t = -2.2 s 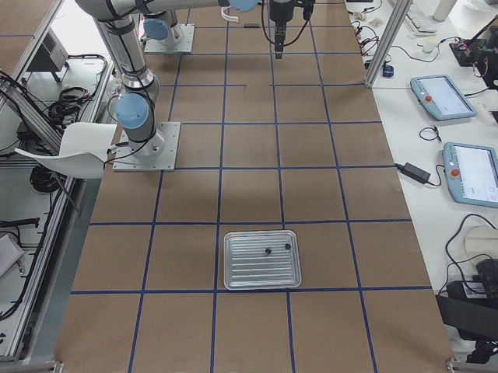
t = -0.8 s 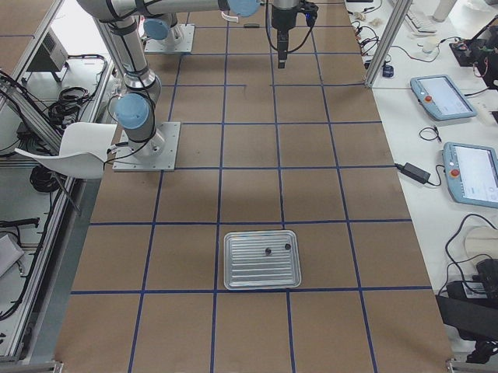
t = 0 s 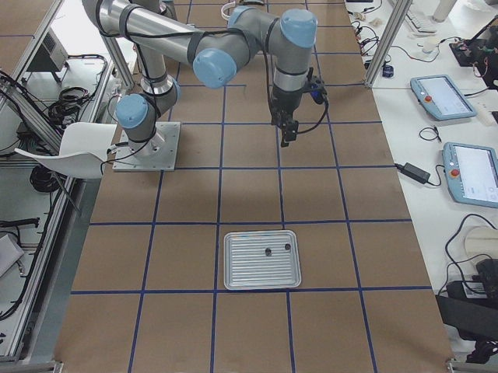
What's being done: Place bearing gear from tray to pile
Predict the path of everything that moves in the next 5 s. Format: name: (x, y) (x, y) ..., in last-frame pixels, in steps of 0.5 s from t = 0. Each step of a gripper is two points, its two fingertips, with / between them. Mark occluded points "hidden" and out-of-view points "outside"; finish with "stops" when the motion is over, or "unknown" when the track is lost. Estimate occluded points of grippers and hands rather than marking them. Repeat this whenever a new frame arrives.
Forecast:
small black bearing gear: (268, 251) (268, 251) (268, 251) (268, 251) (268, 251) hidden hidden hidden (284, 169) (282, 139) (280, 86)
robot's right gripper: (276, 123)/(285, 143) (278, 180)/(292, 202) (277, 218)/(291, 241) (273, 236)/(281, 258) (266, 239)/(274, 261) (264, 241)/(271, 262) (264, 245)/(269, 259) (267, 247)/(269, 253) (278, 198)/(280, 204) (283, 122)/(283, 127) (281, 72)/(280, 76)

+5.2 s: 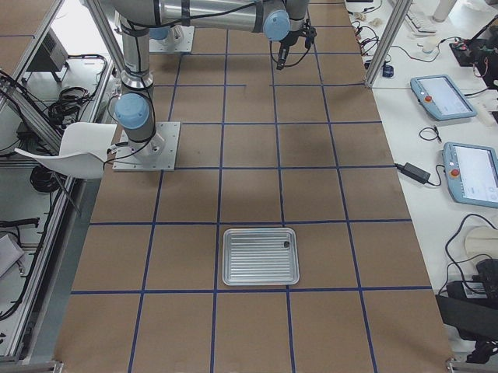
small black bearing gear: (279, 68) (275, 73) (272, 77) stops
robot's left gripper: outside outside outside outside outside (276, 27)/(278, 37) (277, 58)/(279, 70) (277, 66)/(278, 78) (277, 67)/(278, 80) (276, 72)/(277, 83) (275, 76)/(275, 83)
robot's right gripper: (279, 65)/(278, 69) (276, 64)/(275, 67) (272, 72)/(271, 76) (275, 70)/(274, 79) (283, 68)/(285, 83) (288, 106)/(294, 122) (287, 176)/(296, 196) (283, 231)/(292, 253) (281, 236)/(289, 259) stops

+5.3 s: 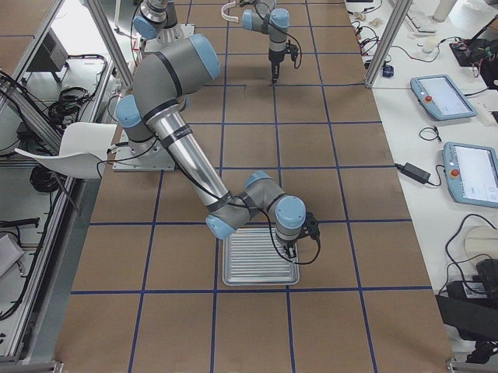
small black bearing gear: (273, 81) (276, 53) (279, 28) hidden hidden hidden hidden hidden hidden hidden hidden
small black bearing gear: hidden hidden (293, 211) (285, 140) (276, 109) (267, 80) (267, 83) (266, 85) stops
robot's left gripper: (275, 78)/(275, 81) (279, 63)/(279, 66) (279, 23)/(278, 26) (266, 8)/(265, 10) (262, 9)/(261, 11) (260, 5)/(257, 11) outside/(264, 4) (279, 1)/(274, 7) (280, 23)/(279, 31) (277, 55)/(279, 65) (270, 72)/(272, 83)
robot's right gripper: (284, 242)/(287, 251) (285, 241)/(286, 246) (288, 203)/(290, 209) (285, 135)/(285, 140) (279, 82)/(278, 86) (268, 78)/(267, 81) (266, 81)/(264, 85) (282, 64)/(278, 77) (302, 46)/(299, 61) (284, 40)/(283, 54) (282, 45)/(282, 59)

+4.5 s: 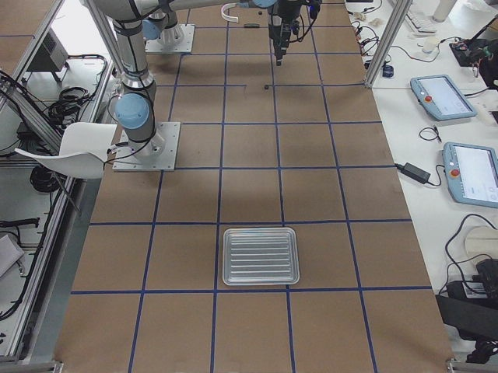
robot's left gripper: (277, 55)/(280, 64) (270, 72)/(272, 83) (267, 78)/(269, 89) (267, 84)/(268, 89) (270, 80)/(270, 83) (277, 40)/(276, 43) (267, 16)/(265, 18) (264, 11)/(263, 13) (263, 12)/(261, 15) (267, 1)/(264, 6) outside
robot's right gripper: (284, 40)/(283, 54) (282, 45)/(282, 59) (275, 45)/(275, 60) stops

